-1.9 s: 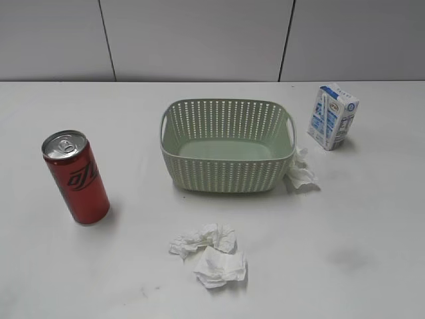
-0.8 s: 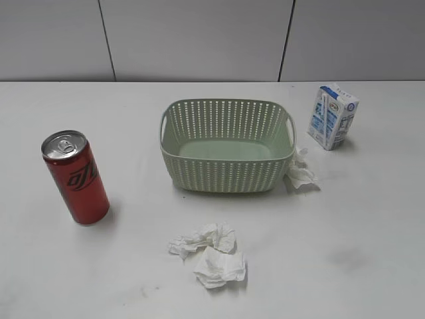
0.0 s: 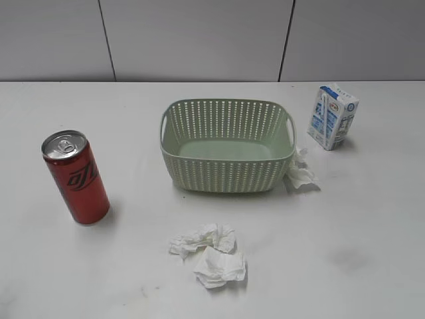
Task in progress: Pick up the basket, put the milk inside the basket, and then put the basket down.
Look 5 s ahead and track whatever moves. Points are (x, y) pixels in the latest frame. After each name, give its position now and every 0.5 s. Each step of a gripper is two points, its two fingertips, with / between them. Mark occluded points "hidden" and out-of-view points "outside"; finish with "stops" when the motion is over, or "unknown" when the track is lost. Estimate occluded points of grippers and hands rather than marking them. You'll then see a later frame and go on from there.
green perforated basket: (228, 146) (228, 146) (228, 146) (228, 146) (228, 146) (232, 146) (238, 149) (226, 124) (210, 92) (210, 91) (222, 109)
robot's left gripper: outside outside outside (90, 48)/(131, 55) (139, 120)/(175, 124) (158, 159)/(188, 159) (172, 160)/(185, 160) (162, 133)/(175, 132) (133, 98)/(147, 95) (145, 105)/(159, 100) (154, 150)/(168, 145)

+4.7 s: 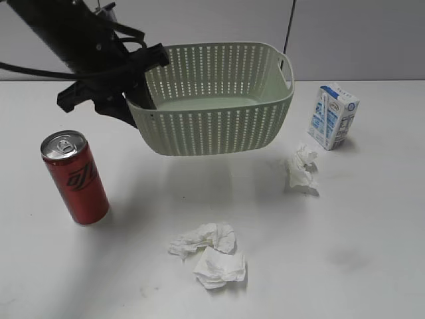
green perforated basket: (213, 99) (229, 117) (245, 136) (259, 159) (258, 156) (257, 158) (256, 160) (256, 157) (256, 154) (256, 157) (256, 166)
blue and white milk carton: (333, 117) (333, 117) (333, 117) (333, 117) (333, 117) (333, 117) (326, 115) (300, 112) (273, 108) (266, 135) (265, 157)
robot's left gripper: (144, 123)/(158, 117) (172, 156)/(186, 151) (169, 165)/(183, 160) (183, 183)/(197, 178) (184, 180)/(198, 175) (181, 179)/(194, 175) (181, 182)/(195, 177) (183, 178)/(197, 174) (182, 176)/(196, 172) (182, 178)/(196, 174) (181, 185)/(195, 181)
robot's right gripper: outside outside outside (412, 86)/outside (333, 84)/(363, 76) (319, 119)/(344, 111) (324, 119)/(338, 115) (337, 35)/(355, 29) (253, 101)/(270, 95) (252, 143)/(267, 137) (246, 147)/(273, 135)

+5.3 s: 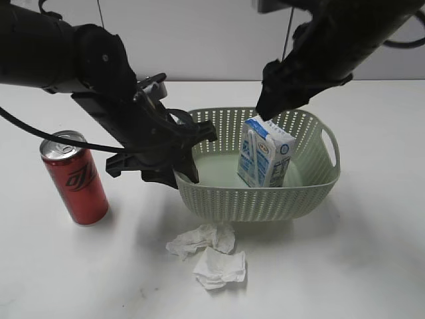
green perforated basket: (257, 164) (257, 164) (257, 164) (257, 162) (257, 160) (249, 134) (237, 106) (233, 125) (233, 129) stops
blue and white milk carton: (266, 155) (265, 154) (265, 154) (265, 152) (266, 150) (258, 124) (246, 96) (243, 117) (243, 121) stops
robot's left gripper: (183, 185)/(197, 180) (183, 185)/(197, 180) (183, 185)/(197, 180) (184, 183)/(197, 179) (185, 182)/(198, 177) (184, 179)/(198, 174) (170, 112)/(182, 107) (176, 143)/(187, 140) (169, 146)/(197, 138) (139, 68)/(175, 58) outside/(35, 41)
robot's right gripper: (258, 119)/(288, 106) (401, 78)/outside outside outside outside stops

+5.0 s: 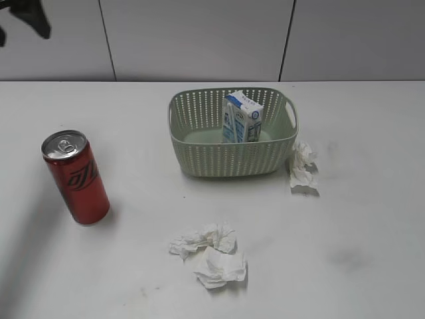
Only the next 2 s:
robot's left gripper: (10, 42)/(49, 36) outside outside outside outside

